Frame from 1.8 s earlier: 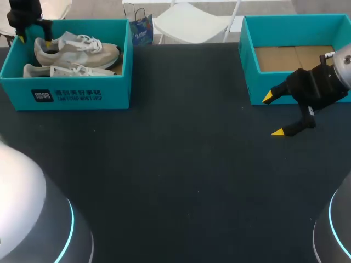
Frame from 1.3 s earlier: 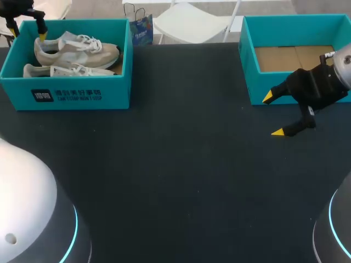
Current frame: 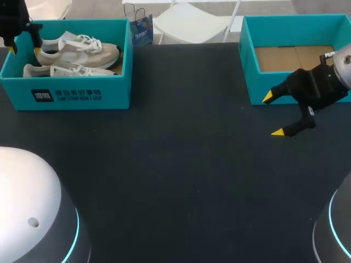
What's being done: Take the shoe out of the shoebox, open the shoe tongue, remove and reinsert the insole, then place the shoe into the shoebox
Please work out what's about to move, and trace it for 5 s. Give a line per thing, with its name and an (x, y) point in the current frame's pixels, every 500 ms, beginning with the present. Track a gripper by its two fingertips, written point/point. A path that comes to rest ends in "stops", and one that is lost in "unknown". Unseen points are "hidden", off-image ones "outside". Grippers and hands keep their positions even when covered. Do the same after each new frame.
white sneaker with black N logo: (70, 78) (70, 78) (70, 78) (69, 75) (64, 66) (57, 52) (49, 38) (58, 39) (77, 50) (96, 60) (119, 77)
robot's left gripper: (37, 56)/(17, 55) (39, 67)/(18, 66) (37, 75)/(17, 75) (32, 80)/(24, 79) (21, 68)/(18, 68) (1, 37)/outside outside (1, 33)/outside (31, 46)/(28, 45) (49, 62)/(46, 61) (49, 64)/(46, 63)

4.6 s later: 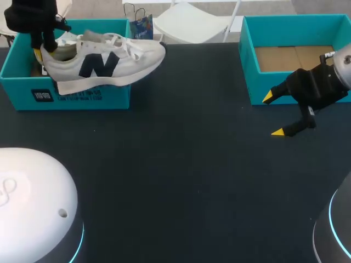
white sneaker with black N logo: (100, 62) (123, 81) (146, 100) (178, 124) (194, 138) (193, 147) (192, 155) (192, 160) stops
black insole with white logo: hidden hidden (148, 101) (181, 123) (196, 137) (195, 146) (193, 154) (193, 159) stops
robot's left gripper: (49, 63)/(45, 62) (56, 66)/(53, 65) (88, 98)/(84, 97) (121, 119)/(117, 118) (140, 137)/(136, 136) (140, 145)/(137, 144) (140, 148)/(137, 147) (144, 158)/(141, 157) (159, 156)/(143, 152) (156, 137)/(124, 138) (142, 130)/(112, 141)

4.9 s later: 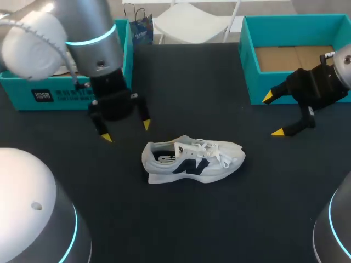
robot's left gripper: (144, 130)/(113, 141) (113, 119)/(88, 139) (100, 122)/(84, 148) (94, 120)/(88, 144) (99, 140)/(94, 166) (99, 140)/(94, 166) (101, 144)/(97, 169) (120, 152)/(119, 177) (133, 155)/(131, 179) (133, 154)/(131, 179) (147, 153)/(146, 178)

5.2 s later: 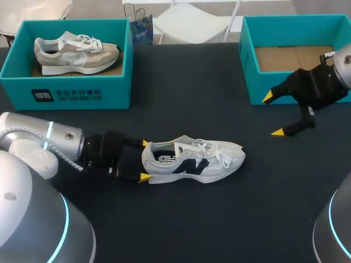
robot's left gripper: (152, 153)/(150, 178) (161, 152)/(160, 177) (162, 156)/(161, 178) stops
robot's right gripper: (273, 136)/(265, 107) (273, 136)/(265, 107) (273, 136)/(265, 107) (270, 128)/(266, 100) (232, 132)/(243, 106) (226, 128)/(247, 107) (210, 121)/(239, 109) (194, 131)/(225, 124) (176, 146)/(206, 140) (168, 156)/(198, 150) (172, 159)/(200, 151)

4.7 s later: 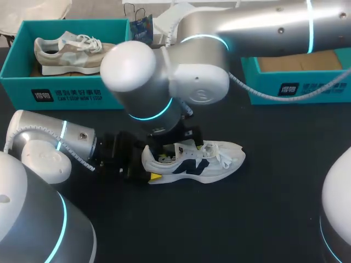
robot's right gripper: (168, 157)/(197, 150) (178, 159)/(204, 149) (191, 150)/(209, 144) (206, 142)/(206, 142) (226, 142)/(227, 142) (228, 155)/(240, 150) (222, 139)/(249, 128) (191, 111)/(211, 97) (183, 121)/(184, 120) (183, 147)/(183, 147) (176, 156)/(176, 156)

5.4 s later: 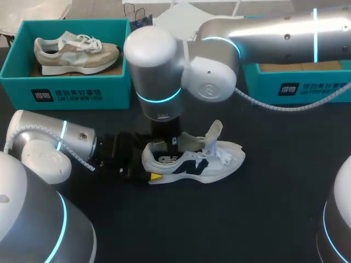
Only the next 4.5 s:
robot's right gripper: (174, 152)/(174, 152) (176, 161)/(176, 149) (178, 167)/(178, 159) (181, 154)/(181, 154) (185, 150)/(185, 150) (180, 159)/(180, 159) (178, 162)/(180, 152) (177, 167)/(178, 162) (178, 167)/(178, 166) (186, 153)/(186, 153)

